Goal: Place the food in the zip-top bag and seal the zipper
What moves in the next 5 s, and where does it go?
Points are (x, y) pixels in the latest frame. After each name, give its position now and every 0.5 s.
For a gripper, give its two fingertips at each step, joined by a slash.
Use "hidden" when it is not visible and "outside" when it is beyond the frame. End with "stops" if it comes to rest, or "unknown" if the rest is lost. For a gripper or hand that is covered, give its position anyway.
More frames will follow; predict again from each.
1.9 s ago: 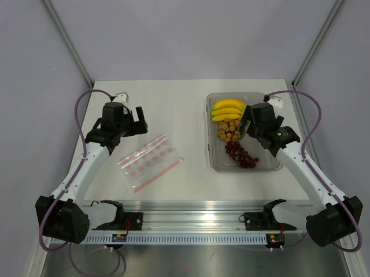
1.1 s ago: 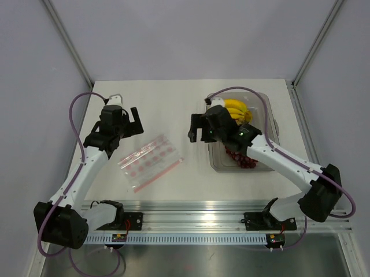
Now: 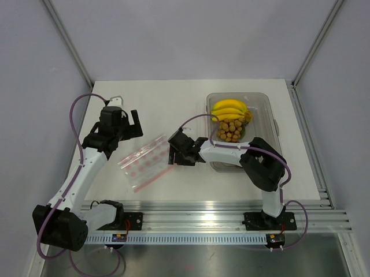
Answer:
clear zip-top bag with pink dots: (150, 163) (149, 163) (154, 164) (156, 164) (158, 164) (160, 162) (163, 160) (168, 157) (168, 157) (165, 157) (165, 158)
robot's left gripper: (120, 132)/(140, 128) (123, 136)/(143, 132) (140, 144)/(159, 145) (155, 158)/(172, 160) (165, 160)/(179, 162) (172, 159)/(172, 159) (175, 155)/(175, 155) (178, 152)/(178, 152) stops
robot's right gripper: (171, 162)/(184, 163) (176, 159)/(176, 159) (181, 150)/(181, 150) (184, 146)/(184, 146) (179, 141)/(179, 141) (179, 139)/(179, 139) (179, 133)/(188, 135) (179, 143)/(189, 144) (178, 143)/(187, 144) stops

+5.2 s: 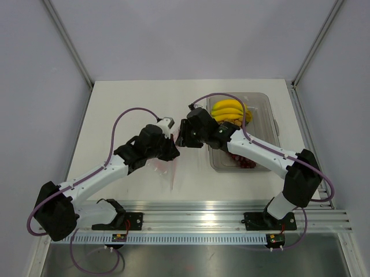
clear zip-top bag with pink dots: (165, 158) (165, 159) (165, 158) (165, 158) (165, 159) (168, 158) (174, 157) stops
robot's left gripper: (179, 153)/(179, 153) (179, 154)/(180, 154) (180, 154)/(180, 154) (180, 153)/(180, 153) (180, 153)/(180, 153) (180, 153)/(181, 153) (173, 150)/(181, 152) (180, 152)/(186, 153) (188, 155)/(189, 155) stops
robot's right gripper: (177, 143)/(185, 144) (180, 142)/(180, 142) (182, 141)/(182, 141) (182, 139)/(190, 140) (181, 131)/(197, 133) (182, 137)/(184, 138) (184, 135)/(184, 135) (184, 137)/(184, 137) (184, 137)/(184, 137) (182, 136)/(192, 136) (193, 133)/(202, 134)

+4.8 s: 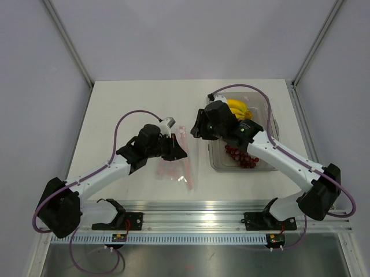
robot's left gripper: (187, 155)/(187, 155) (186, 155)/(186, 155) (186, 155)/(186, 155) (186, 156)/(186, 156) (186, 156)/(186, 156) (186, 156)/(186, 156) (186, 156)/(186, 156) (180, 154)/(189, 156) (161, 141)/(169, 141) (164, 130)/(170, 128) (169, 131)/(173, 129)
robot's right gripper: (192, 132)/(201, 132) (188, 139)/(197, 139) (184, 142)/(193, 142) (184, 145)/(188, 144) (187, 144)/(187, 144) (183, 142)/(190, 142) (181, 144)/(187, 144) (184, 143)/(184, 143) (182, 143)/(182, 143) (177, 148)/(177, 148) (178, 148)/(178, 148)

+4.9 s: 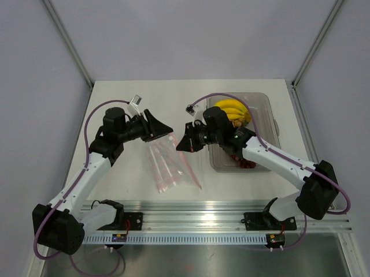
robot's left gripper: (168, 132)/(173, 129) (169, 133)/(173, 130) (166, 137)/(171, 135) (169, 134)/(173, 132) (171, 134)/(171, 133) (167, 131)/(167, 131) (162, 133)/(162, 133) stops
robot's right gripper: (178, 148)/(178, 148) (178, 149)/(178, 149) (177, 148)/(177, 148) (176, 147)/(176, 147) (176, 148)/(176, 148) (178, 143)/(188, 137) (172, 140)/(180, 134) (162, 141)/(168, 135) (161, 143)/(165, 140) stops

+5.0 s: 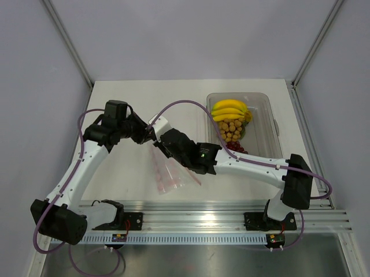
clear zip-top bag with pink dots: (169, 164) (169, 165) (169, 165) (169, 165) (169, 166) (168, 166) (167, 164) (166, 162) (161, 160) (157, 156) (156, 154)
robot's left gripper: (160, 133)/(160, 133) (160, 134)/(160, 134) (161, 135)/(161, 135) (161, 135)/(161, 135) (161, 135)/(161, 135) (161, 135)/(161, 135) (160, 135)/(160, 135) (158, 134)/(158, 134) (152, 128)/(152, 128) (149, 123)/(149, 123) (149, 121)/(149, 121)
robot's right gripper: (161, 141)/(164, 138) (161, 141)/(164, 138) (158, 138)/(162, 134) (157, 140)/(164, 134) (158, 140)/(163, 135) (161, 138)/(162, 137) (163, 140)/(163, 140) (169, 144)/(169, 144) (179, 152)/(179, 152) (185, 161)/(185, 161) (187, 167)/(187, 167)

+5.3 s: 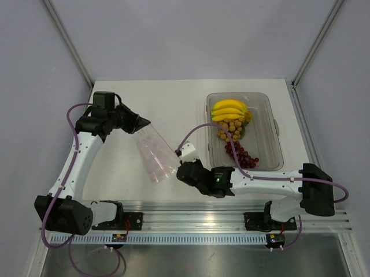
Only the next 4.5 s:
clear zip-top bag with pink dots: (156, 152) (157, 156) (161, 158) (162, 159) (163, 159) (163, 157) (164, 157) (163, 155) (164, 150) (169, 137)
robot's left gripper: (149, 121)/(149, 121) (145, 126)/(152, 114) (144, 133)/(155, 125) (154, 147)/(170, 140) (168, 146)/(171, 145) (170, 144)/(170, 144) (170, 143)/(170, 143) (170, 143)/(170, 143) (159, 142)/(174, 137) (143, 127)/(161, 124)
robot's right gripper: (188, 169)/(188, 169) (189, 171)/(189, 171) (189, 172)/(189, 172) (188, 173)/(188, 173) (188, 173)/(188, 173) (183, 169)/(192, 164) (168, 169)/(179, 163) (168, 157)/(174, 155) (174, 154)/(174, 154) (181, 144)/(181, 144)

